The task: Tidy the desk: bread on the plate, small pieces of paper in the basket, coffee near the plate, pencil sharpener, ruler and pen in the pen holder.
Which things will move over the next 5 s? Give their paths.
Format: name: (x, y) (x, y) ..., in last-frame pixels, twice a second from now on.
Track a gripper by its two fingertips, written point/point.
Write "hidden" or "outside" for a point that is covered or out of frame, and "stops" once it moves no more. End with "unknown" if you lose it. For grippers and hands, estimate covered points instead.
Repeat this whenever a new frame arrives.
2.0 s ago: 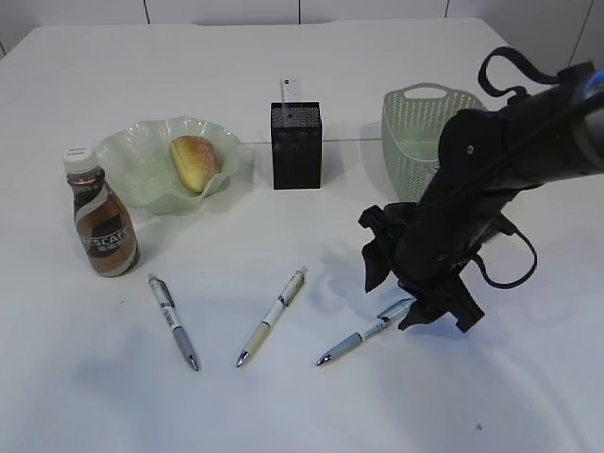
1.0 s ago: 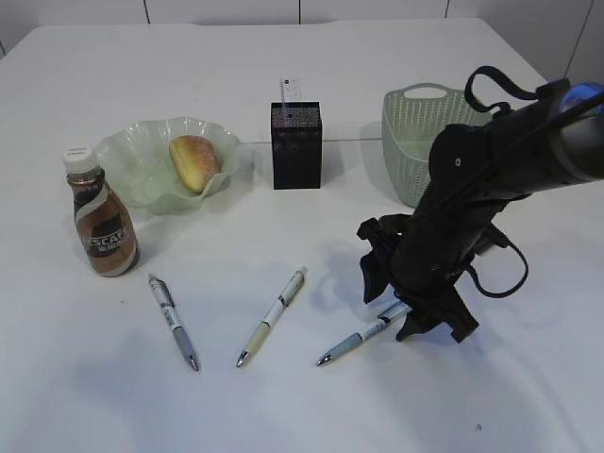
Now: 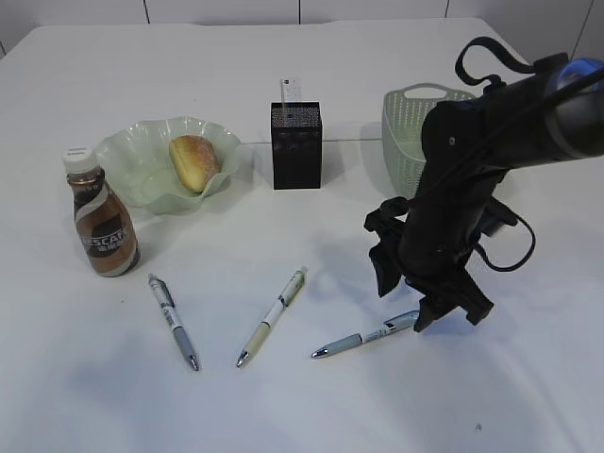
white pen with light blue grip: (367, 335) (367, 335) (367, 335) (367, 335) (372, 339) (378, 345) (386, 353) (398, 344) (409, 321) (410, 298) (399, 279)
robot's right gripper: (385, 295)/(418, 327) (387, 302)/(420, 333) (369, 304)/(400, 336) (372, 316)/(403, 347) (377, 325)/(398, 345) (387, 333)/(399, 342) (397, 339)/(410, 345) (402, 344)/(415, 347) (399, 327)/(411, 325) (397, 280)/(408, 277) (386, 266)/(397, 263)

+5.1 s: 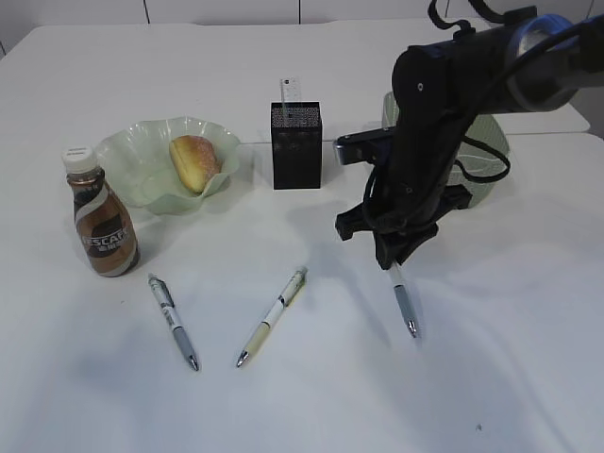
white pen with light blue grip: (396, 277) (364, 203) (339, 145) (317, 96) (301, 58) (301, 57) (301, 56) (303, 70) (305, 86) (309, 135) (309, 135)
robot's right gripper: (383, 262)/(394, 259) (356, 192)/(366, 190) (327, 123)/(338, 121) (310, 65)/(321, 64) (300, 35)/(311, 34) (294, 37)/(304, 35) (300, 49)/(310, 47) (305, 61)/(314, 59) (306, 77)/(315, 75) (302, 88)/(322, 83) (306, 75)/(329, 70)

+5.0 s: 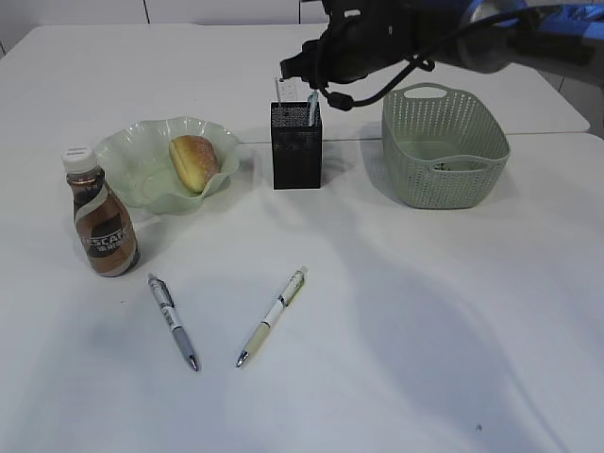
robot's right gripper: (306, 75)/(329, 70) (329, 89)/(354, 85) (329, 36)/(354, 36) outside (322, 35)/(353, 50) (330, 93)/(361, 102) (296, 189)/(325, 197) (281, 258)/(307, 267) (271, 283)/(295, 292) (258, 285)/(282, 294) (265, 291)/(288, 300)

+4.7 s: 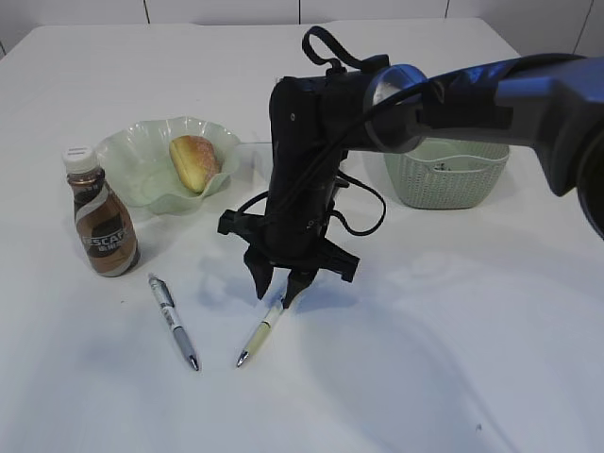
white pen with pale yellow grip: (272, 316) (272, 316) (272, 316) (272, 316) (272, 316) (272, 316) (269, 319) (273, 302) (272, 234) (278, 159) (276, 81)
robot's right gripper: (261, 290)/(285, 300) (266, 291)/(289, 300) (263, 305)/(286, 315) (258, 317)/(281, 326) (265, 311)/(288, 318) (266, 310)/(284, 316) (271, 312)/(279, 314) (278, 313)/(286, 312) (258, 224)/(265, 223) (273, 147)/(280, 145) (273, 68)/(280, 65)

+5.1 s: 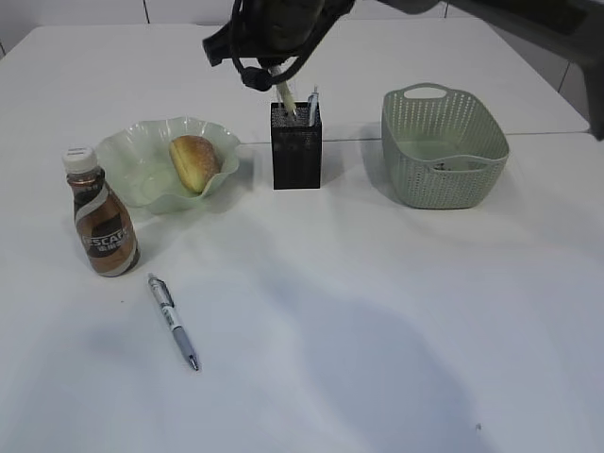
white pen with pale yellow grip: (276, 68) (286, 63) (297, 57) (305, 53) (300, 56) (296, 62) (295, 76) (293, 83) (288, 115) (285, 135) (285, 135)
robot's right gripper: (272, 60)/(279, 57) (298, 4)/(305, 2) (292, 18)/(299, 16) (296, 28)/(302, 26) (286, 39)/(292, 37) (295, 52)/(300, 50) (296, 73)/(301, 71) (294, 81)/(300, 79) (288, 86)/(299, 81) (289, 99)/(311, 92) (318, 71)/(345, 65)

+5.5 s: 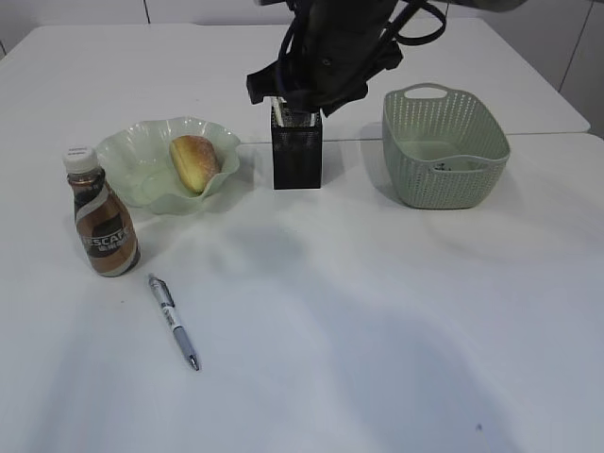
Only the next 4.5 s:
robot's right gripper: (300, 115)/(327, 108) (241, 145)/(269, 143) (167, 188)/(205, 181) (145, 232)/(182, 223) (150, 270)/(185, 259) (156, 296)/(190, 285) (152, 313)/(186, 301) (148, 309)/(182, 298) (152, 317)/(185, 305) (154, 320)/(186, 308)

